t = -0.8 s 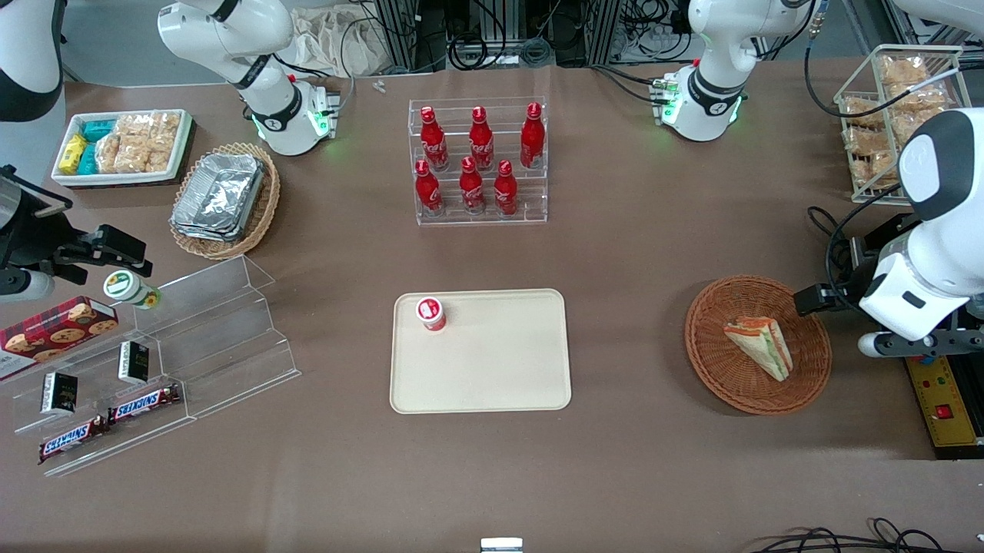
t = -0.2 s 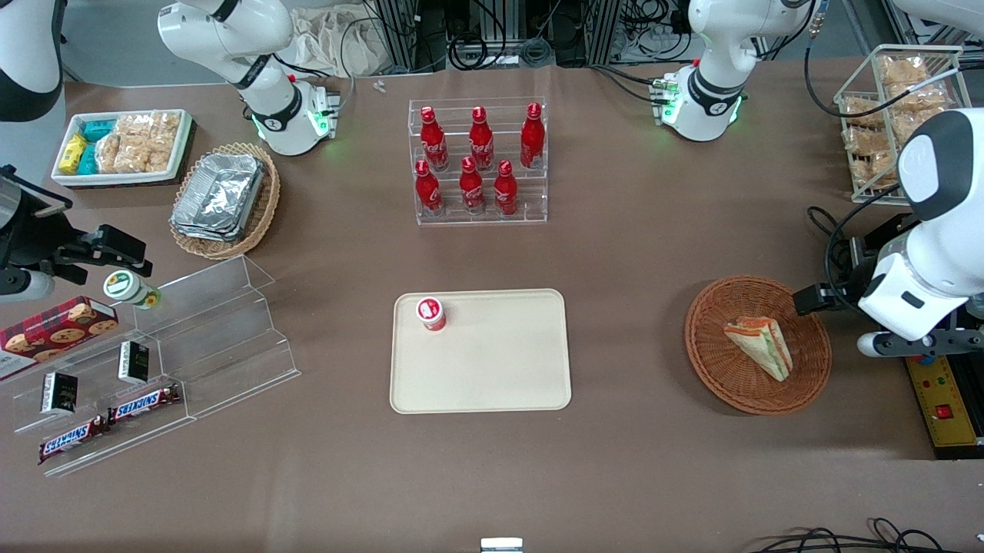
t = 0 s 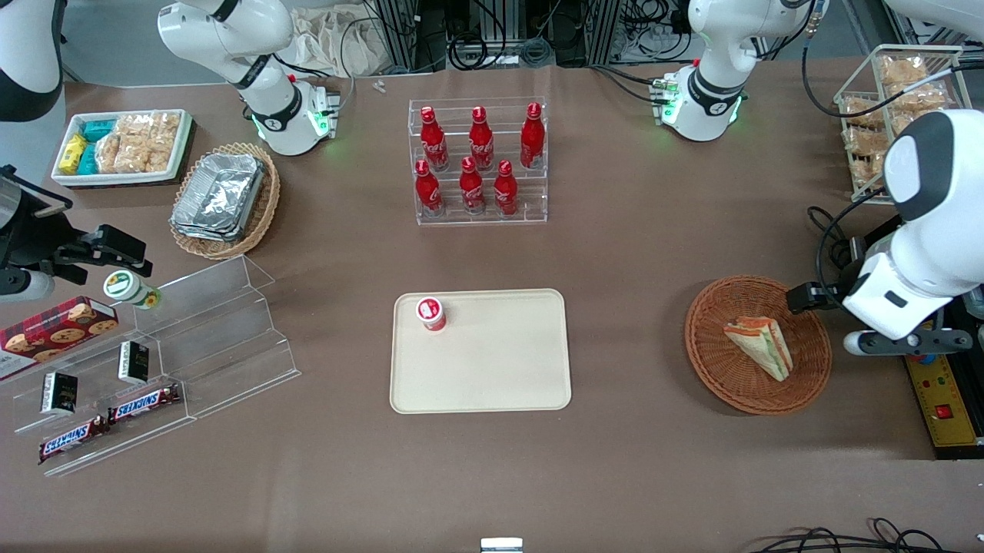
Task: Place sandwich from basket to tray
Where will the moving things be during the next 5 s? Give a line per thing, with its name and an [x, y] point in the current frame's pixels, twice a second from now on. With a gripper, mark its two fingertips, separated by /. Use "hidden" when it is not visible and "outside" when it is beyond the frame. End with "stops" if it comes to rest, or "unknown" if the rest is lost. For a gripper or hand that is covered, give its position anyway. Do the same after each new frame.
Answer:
triangular sandwich: [761, 344] [761, 344] [761, 344] [761, 344] [761, 344] [761, 344] [763, 343] [774, 333] [773, 303] [712, 288] [625, 300]
gripper: [792, 311]/[850, 308] [779, 307]/[834, 304] [761, 314]/[809, 308] [754, 331]/[796, 319] [745, 341]/[781, 322] [747, 347]/[779, 326] [756, 349]/[777, 333] [769, 344]/[776, 338] [786, 301]/[793, 296] [719, 286]/[727, 283] [612, 280]/[621, 280]

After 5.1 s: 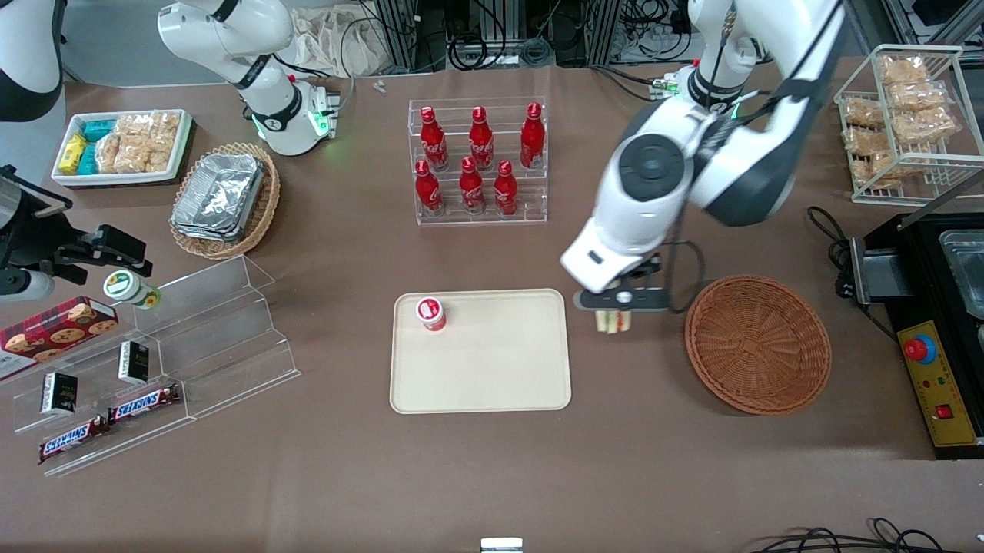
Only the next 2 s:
triangular sandwich: [613, 304] [562, 331] [542, 345] stops
gripper: [602, 284]/[610, 284] [549, 315]/[556, 316] [537, 334]/[543, 336] [528, 338]/[554, 341] [553, 309]/[599, 313]

